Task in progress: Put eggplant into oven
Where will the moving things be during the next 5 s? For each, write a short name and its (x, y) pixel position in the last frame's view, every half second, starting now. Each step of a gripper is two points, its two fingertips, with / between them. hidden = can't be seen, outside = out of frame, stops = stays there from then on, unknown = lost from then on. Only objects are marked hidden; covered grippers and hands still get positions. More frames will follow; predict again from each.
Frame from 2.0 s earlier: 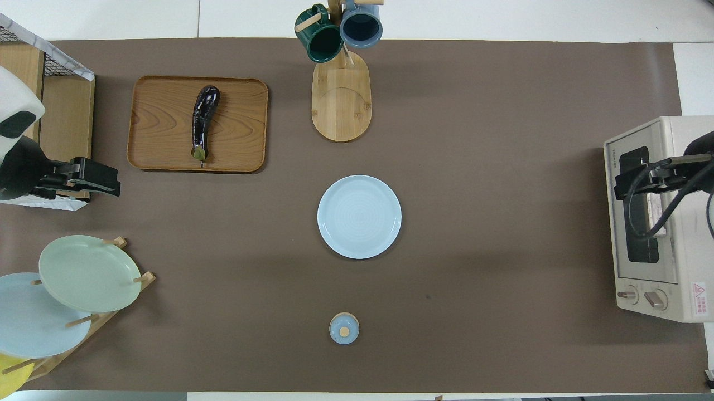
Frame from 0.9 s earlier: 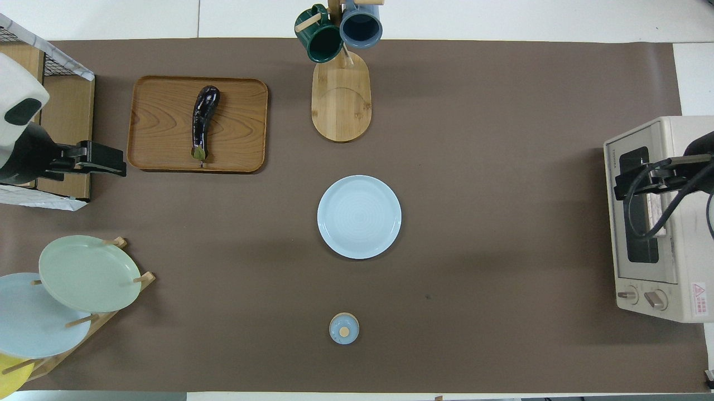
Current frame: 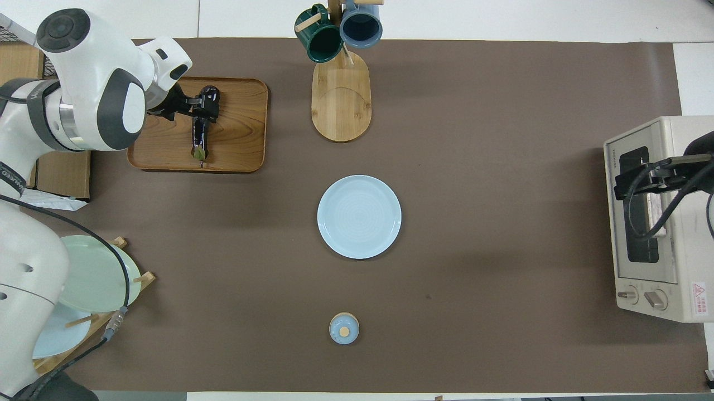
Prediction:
dark purple eggplant: (203, 123) (203, 123) (204, 123) (207, 123) (205, 124) (253, 167) (317, 204) (364, 231) (360, 231) (347, 226) (349, 226)
toaster oven door: (641, 204) (641, 204) (641, 204) (641, 204) (641, 204) (641, 204) (641, 204) (639, 204) (618, 205) (591, 207) (584, 208)
robot's left gripper: (211, 117)/(172, 115) (217, 110)/(179, 107) (226, 120)/(190, 114) (214, 120)/(198, 118) (208, 117)/(193, 116) (280, 178)/(263, 179) (360, 209)/(344, 211) (369, 217)/(354, 219) (370, 219)/(347, 222) (280, 167)/(236, 174) (158, 161)/(106, 163)
robot's right gripper: (680, 188)/(620, 193) (680, 188)/(620, 193) (670, 178)/(628, 180) (632, 187)/(631, 187) (642, 187)/(642, 187) (650, 198)/(649, 198) (655, 199)/(654, 199) (648, 199)/(648, 199) (601, 196)/(600, 196) (552, 196)/(551, 196) (534, 197)/(533, 197)

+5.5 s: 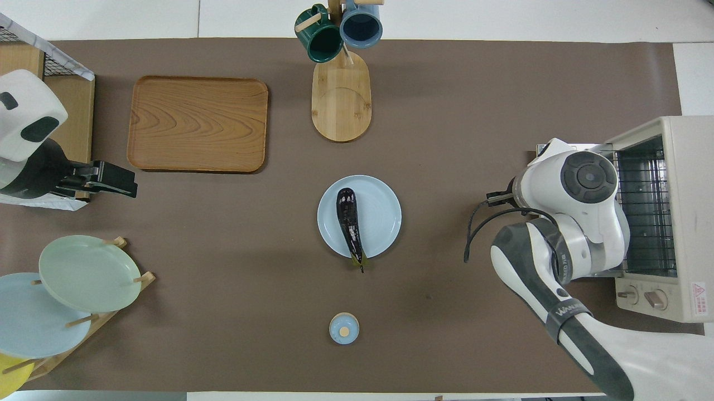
dark purple eggplant: (350, 225) (348, 225) (349, 225) (349, 225) (352, 225) (358, 224) (413, 193) hidden hidden hidden (638, 203)
light blue plate: (359, 216) (359, 216) (359, 216) (359, 216) (362, 217) (367, 217) (423, 189) hidden hidden (634, 208) (636, 212)
robot's right gripper: (504, 197)/(503, 197) (440, 195)/(416, 199) (343, 209)/(300, 215) (331, 215)/(306, 219) (330, 228)/(313, 231) (327, 229)/(326, 230) (371, 207)/(370, 207) (495, 193)/(494, 193) (566, 211)/(565, 212) (595, 218)/(594, 218) (597, 224)/(596, 224)

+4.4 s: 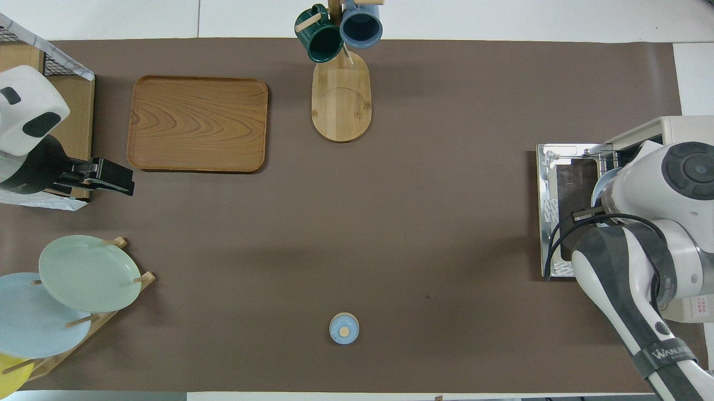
dark purple eggplant: hidden (638, 203) (638, 202) hidden hidden (652, 208) (652, 208) (652, 206) hidden hidden hidden
light blue plate: (634, 207) (636, 211) (635, 211) hidden (644, 213) (644, 213) (644, 213) (645, 213) (646, 213) hidden (663, 213)
toaster oven door: (578, 209) (578, 209) (578, 209) (578, 209) (578, 209) (578, 209) (578, 209) (579, 209) (594, 207) (639, 204) (641, 204)
robot's right gripper: (595, 217)/(593, 218) (597, 223)/(596, 224) (596, 224)/(594, 224) (600, 215)/(586, 218) (532, 201)/(531, 201) (519, 206)/(518, 206) (532, 208)/(531, 209) (534, 208)/(534, 208) (573, 194)/(572, 195) (645, 190)/(645, 190) (661, 192)/(655, 194)

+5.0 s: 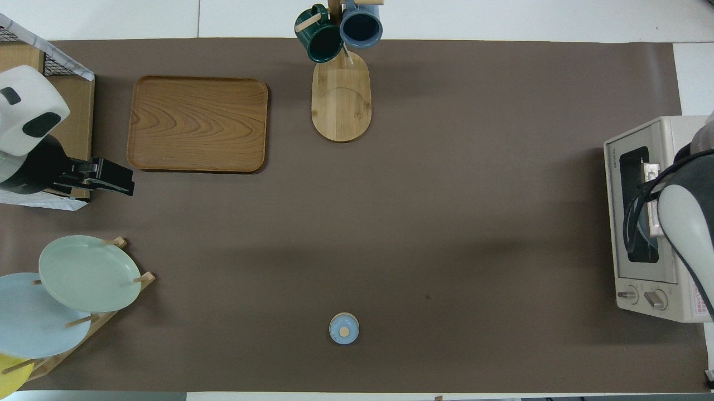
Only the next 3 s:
robot's right gripper: (660, 193)/(655, 195) (660, 191)/(634, 197) (679, 186)/(622, 196) (681, 186)/(625, 195) (695, 183)/(637, 192) (687, 183)/(630, 191) (678, 182)/(623, 191)

